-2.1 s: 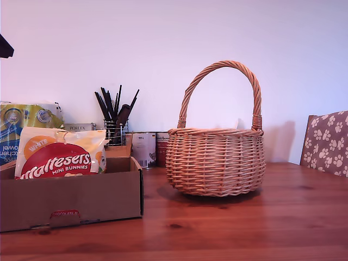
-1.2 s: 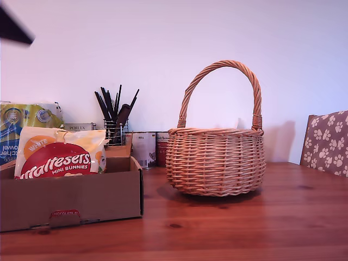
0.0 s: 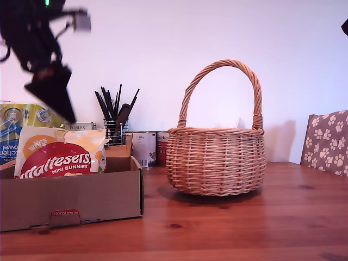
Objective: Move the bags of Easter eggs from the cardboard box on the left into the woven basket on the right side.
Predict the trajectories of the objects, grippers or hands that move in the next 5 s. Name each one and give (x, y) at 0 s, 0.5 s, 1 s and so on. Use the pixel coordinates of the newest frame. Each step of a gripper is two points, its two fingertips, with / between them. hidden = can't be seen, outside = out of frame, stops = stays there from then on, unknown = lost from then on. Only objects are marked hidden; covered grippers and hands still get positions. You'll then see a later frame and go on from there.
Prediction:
red and white Maltesers bag: (60, 172) (60, 172) (59, 169) (61, 165) (65, 146) (74, 108) (109, 54) (173, 54) (206, 91) (208, 108) (208, 123)
left gripper: (75, 122)/(72, 121) (76, 149)/(73, 143) (75, 158)/(73, 152) (75, 161)/(74, 157) (78, 139)/(77, 136) (87, 99)/(86, 97) (118, 41)/(116, 39) (178, 39)/(176, 37) (209, 78)/(207, 76) (211, 97)/(209, 95) (215, 113)/(210, 110)

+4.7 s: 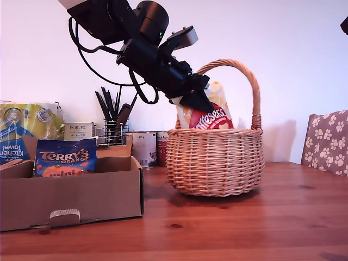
left gripper: (213, 112)/(210, 110) (216, 113)/(210, 110) (205, 109)/(202, 108) (151, 97)/(148, 97) (97, 85)/(94, 86) (68, 77)/(65, 79) (77, 110)/(75, 112) (89, 126)/(86, 128) (87, 131)/(78, 131) (85, 135)/(73, 134) (81, 146)/(70, 143)
right gripper: (340, 25)/(345, 33) (340, 25)/(345, 33) (340, 25)/(345, 33) (320, 22)/(325, 31) (300, 19)/(305, 28) (271, 33)/(276, 42) (270, 38)/(275, 47) (269, 42)/(273, 52) stops

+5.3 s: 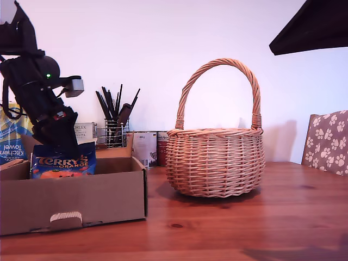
blue Terry's mini eggs bag: (63, 176) (68, 179) (64, 179) (64, 181) (65, 183) (65, 183) (66, 183) (66, 183) (66, 183) (71, 179) (73, 181)
white Galaxy truffle eggs bag: (65, 171) (69, 173) (66, 171) (66, 173) (66, 177) (67, 174) (69, 175) (68, 175) (68, 175) (70, 176) (71, 178)
cardboard box: (70, 188) (77, 195) (77, 195) (76, 194) (75, 194) (76, 194) (77, 194) (76, 194) (76, 194) (76, 191) (76, 190)
left gripper: (78, 158)/(66, 153) (86, 154)/(72, 154) (86, 134)/(71, 140) (88, 139)/(73, 144) (89, 150)/(76, 153) (90, 123)/(74, 126) (81, 88)/(69, 93) (75, 112)/(65, 113) (83, 164)/(70, 160) (94, 190)/(81, 183) (91, 201)/(82, 193)

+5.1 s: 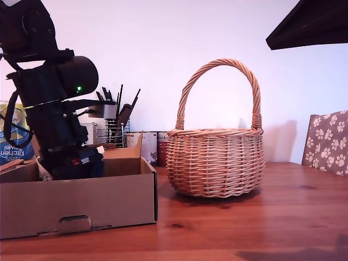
blue Terry's mini eggs bag: (73, 182) (67, 176) (66, 130) (115, 121) (164, 111) (213, 101) (214, 104) (213, 109) stops
left gripper: (90, 202)/(82, 195) (80, 193)/(77, 190) (85, 143)/(82, 141) (133, 127)/(129, 126) (181, 111)/(177, 111) (228, 95)/(225, 96) (233, 99)/(221, 101) (233, 104)/(213, 107) (223, 106)/(203, 106) (198, 94)/(192, 97) (154, 76)/(150, 77)

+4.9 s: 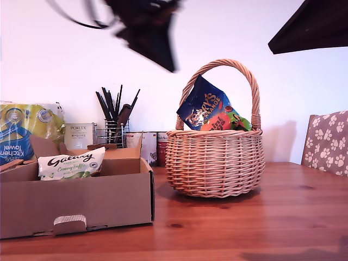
blue Terry's mini eggs bag: (212, 112) (212, 112) (212, 112) (212, 112) (212, 112) (212, 112) (212, 112) (213, 113) (219, 116) (222, 124) (225, 131)
white Galaxy truffle eggs bag: (71, 178) (71, 178) (71, 179) (71, 180) (76, 176) (104, 142) (131, 107) (161, 83) (202, 102) (203, 114) (203, 127)
left gripper: (175, 71)/(171, 71) (67, 98)/(63, 101) (84, 126)/(80, 127) (97, 181)/(91, 179) (101, 186)/(98, 184) (128, 141)/(125, 141) (156, 97)/(152, 97) (185, 65)/(182, 67) (222, 86)/(219, 89) (224, 89)/(214, 92) (225, 91)/(209, 95)
right gripper: (268, 44)/(273, 53) (267, 42)/(272, 51) (261, 34)/(265, 44) (261, 35)/(266, 45) (261, 35)/(266, 45) (262, 37)/(267, 46) (263, 38)/(268, 48) (263, 39)/(269, 49) (263, 39)/(268, 49) (264, 41)/(269, 50) (265, 42)/(270, 52)

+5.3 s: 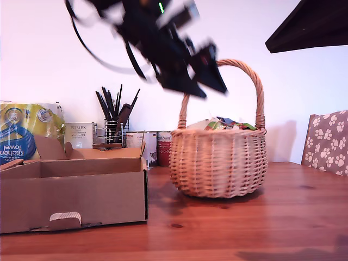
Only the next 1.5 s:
left gripper: (226, 92)/(206, 97) (160, 85)/(156, 86) outside outside
right gripper: (265, 43)/(271, 53) (281, 49)/(285, 57) (320, 36)/(323, 40) outside

